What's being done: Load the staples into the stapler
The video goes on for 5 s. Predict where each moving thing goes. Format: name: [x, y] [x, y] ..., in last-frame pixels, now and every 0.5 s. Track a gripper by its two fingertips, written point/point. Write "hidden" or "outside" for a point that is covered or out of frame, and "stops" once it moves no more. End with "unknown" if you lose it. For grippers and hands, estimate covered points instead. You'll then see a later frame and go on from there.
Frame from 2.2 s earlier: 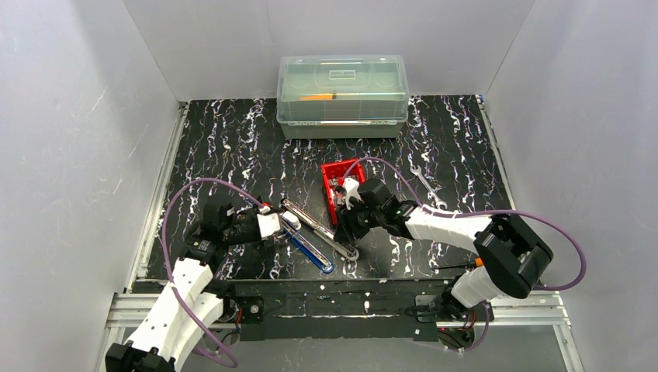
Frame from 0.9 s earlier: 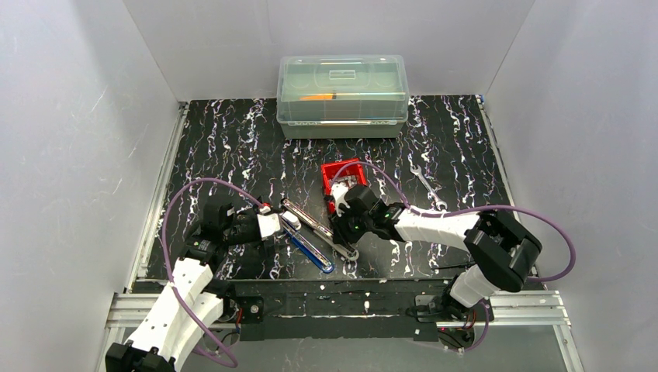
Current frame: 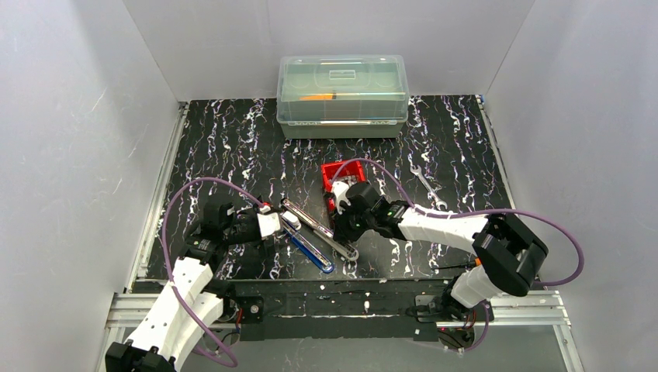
right gripper: [335, 238]/[344, 245] [335, 238]/[344, 245] [335, 238]/[344, 245] [336, 239]/[345, 245] [347, 233]/[357, 239] [363, 247]/[372, 251] stops

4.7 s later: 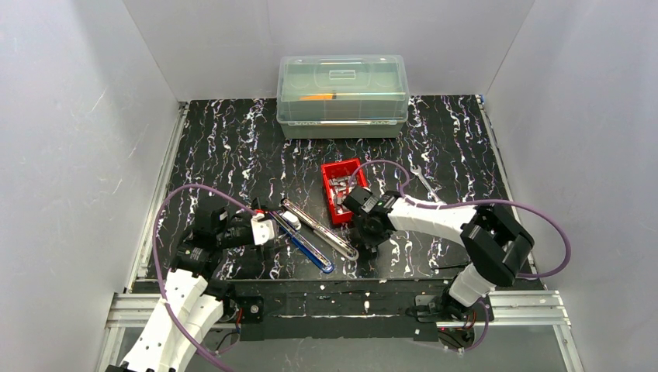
left gripper: [279, 242]/[270, 211] [278, 241]/[272, 211] [273, 234]/[282, 216] [272, 219]/[287, 203] [270, 209]/[290, 195] [270, 208]/[291, 193] [274, 201]/[294, 187] stops
right gripper: [364, 250]/[374, 252] [362, 247]/[372, 250] [356, 235]/[365, 237] [351, 228]/[361, 232] [351, 228]/[360, 232] [351, 228]/[360, 231] [348, 231]/[358, 235] [345, 237]/[355, 242] [343, 241]/[353, 247] stops

